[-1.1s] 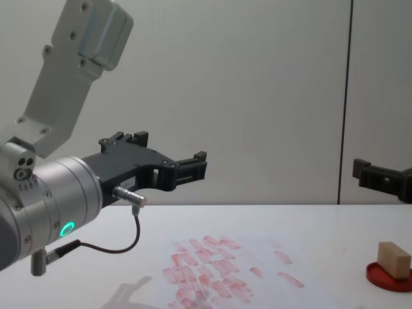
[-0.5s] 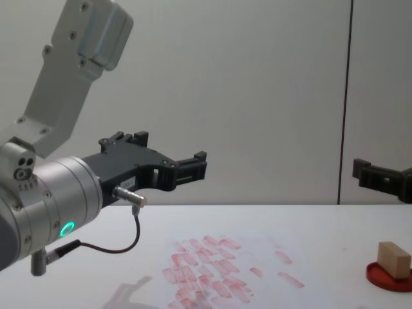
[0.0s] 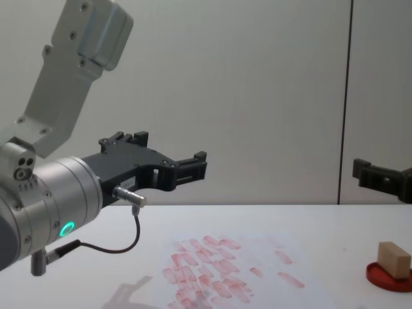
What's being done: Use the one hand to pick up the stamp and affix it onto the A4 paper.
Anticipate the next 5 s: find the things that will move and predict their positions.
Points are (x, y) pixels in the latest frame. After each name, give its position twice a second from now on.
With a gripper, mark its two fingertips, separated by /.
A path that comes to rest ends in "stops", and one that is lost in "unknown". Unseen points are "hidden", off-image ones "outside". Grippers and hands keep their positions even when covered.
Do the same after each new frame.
wooden block stamp: (394, 260) (394, 260) (394, 260) (394, 260) (394, 260) (395, 261) (400, 263) (404, 268) (401, 259) (379, 224) (324, 227)
round red ink pad: (393, 277) (393, 277) (393, 277) (393, 277) (393, 277) (394, 277) (399, 277) (402, 281) (402, 280) (397, 275) (396, 276)
right gripper: (358, 168)/(411, 170) (360, 174)/(411, 175) (366, 189)/(411, 189) (372, 220)/(411, 218) (376, 243)/(411, 239) (381, 256)/(411, 251) (391, 263)/(411, 260) (397, 269)/(411, 266) (395, 262)/(410, 258) (373, 226)/(390, 223) (319, 229)/(335, 227)

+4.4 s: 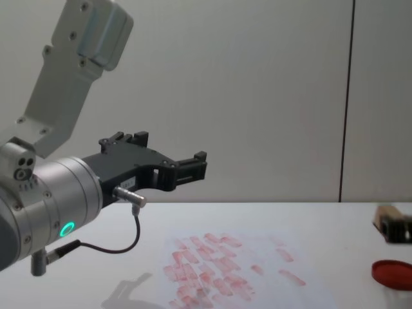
wooden block stamp: (390, 223) (335, 226) (279, 229) (263, 255) (256, 268) (259, 265) (263, 257) (306, 234) (350, 212) (388, 233) (399, 251)
right gripper: (384, 225)/(401, 223) (330, 229)/(346, 226) (276, 232)/(290, 229) (258, 254)/(273, 252) (250, 266)/(267, 263) (252, 264)/(269, 261) (256, 258)/(272, 255) (300, 235)/(316, 233) (344, 213)/(360, 210) (382, 234)/(399, 232) (393, 253)/(409, 250)

